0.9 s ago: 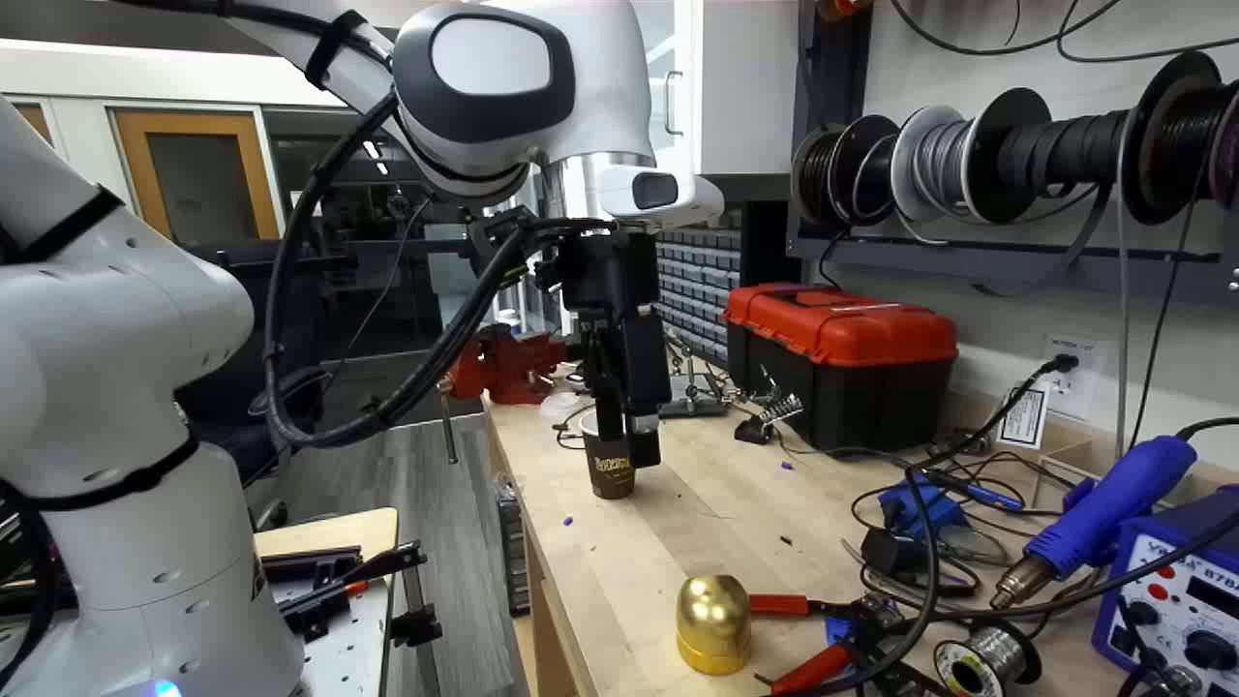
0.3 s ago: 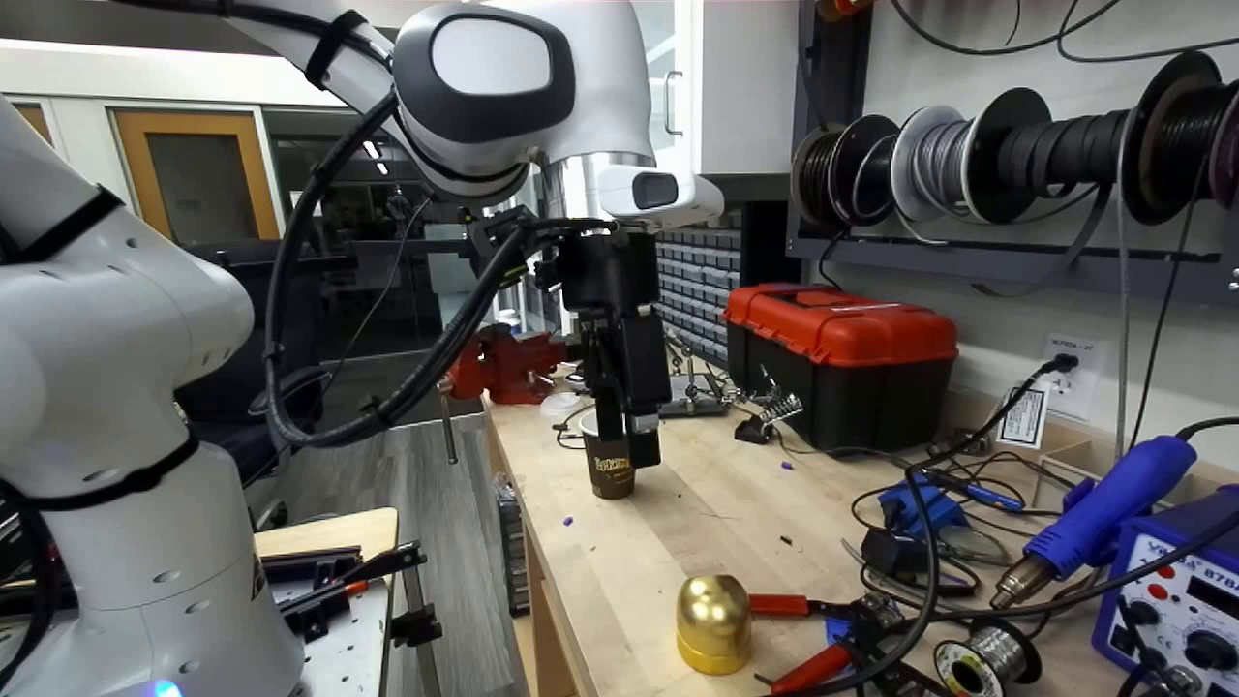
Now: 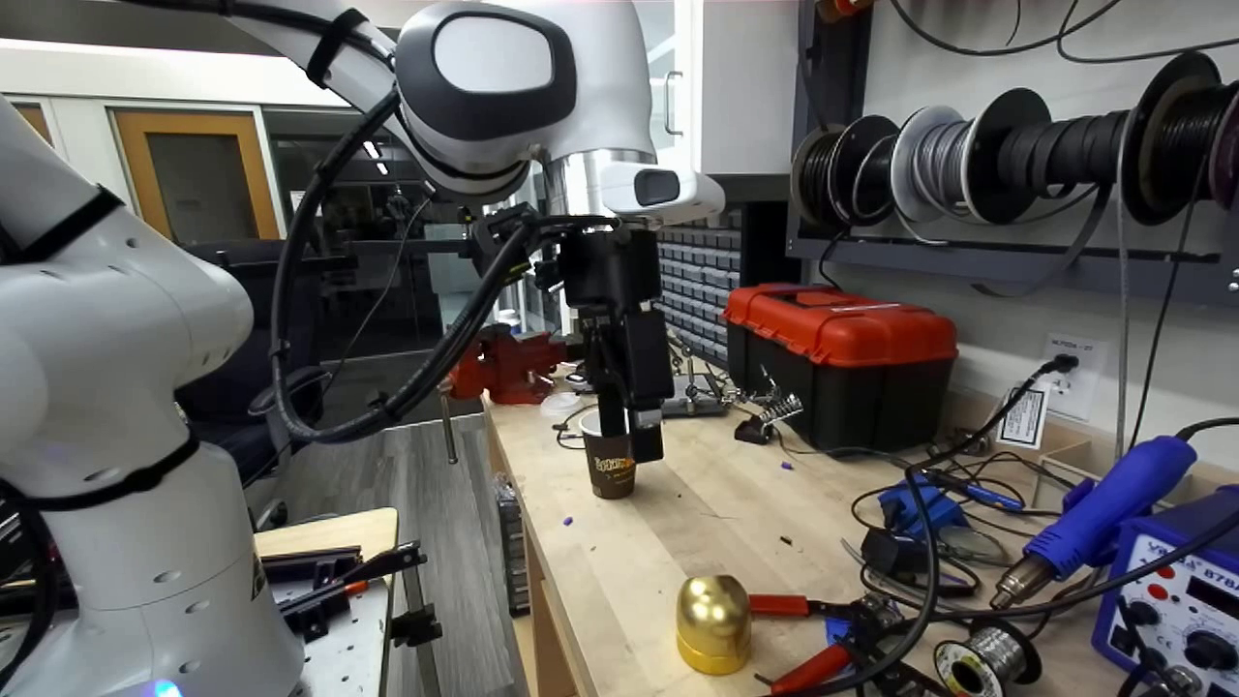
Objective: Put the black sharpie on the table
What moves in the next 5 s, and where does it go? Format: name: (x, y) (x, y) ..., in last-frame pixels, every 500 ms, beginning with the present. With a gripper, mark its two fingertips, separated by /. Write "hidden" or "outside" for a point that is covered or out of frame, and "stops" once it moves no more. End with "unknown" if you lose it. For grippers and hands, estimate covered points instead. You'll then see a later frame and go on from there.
gripper: (647, 458)/(615, 437) (665, 418)/(630, 401) (668, 403)/(634, 385) (668, 403)/(634, 385) (649, 415)/(618, 393) (632, 412)/(603, 391) (611, 428)/(585, 405) (609, 430)/(584, 407) (612, 435)/(587, 411) (618, 448)/(595, 424) (618, 442)/(607, 430)

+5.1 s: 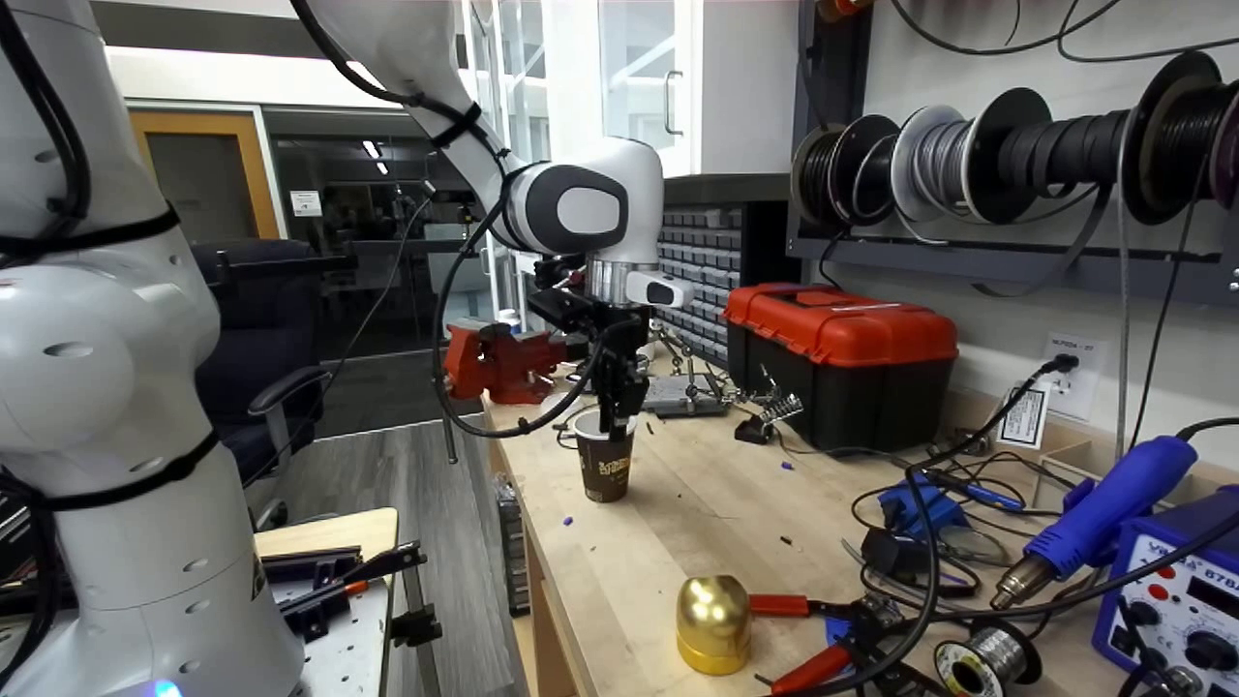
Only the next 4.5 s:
black sharpie: (612, 455) (618, 448) (627, 430) (642, 392) (646, 421) (649, 454) (652, 488) (663, 496) (674, 504) (681, 509)
gripper: (618, 440)/(608, 431) (622, 421)/(617, 417) (627, 401)/(623, 398) (640, 354)/(635, 352) (655, 313)/(650, 312) (655, 395)/(649, 392) (671, 447)/(664, 443) (699, 467)/(675, 454) (748, 453)/(696, 432) (757, 434)/(703, 417)

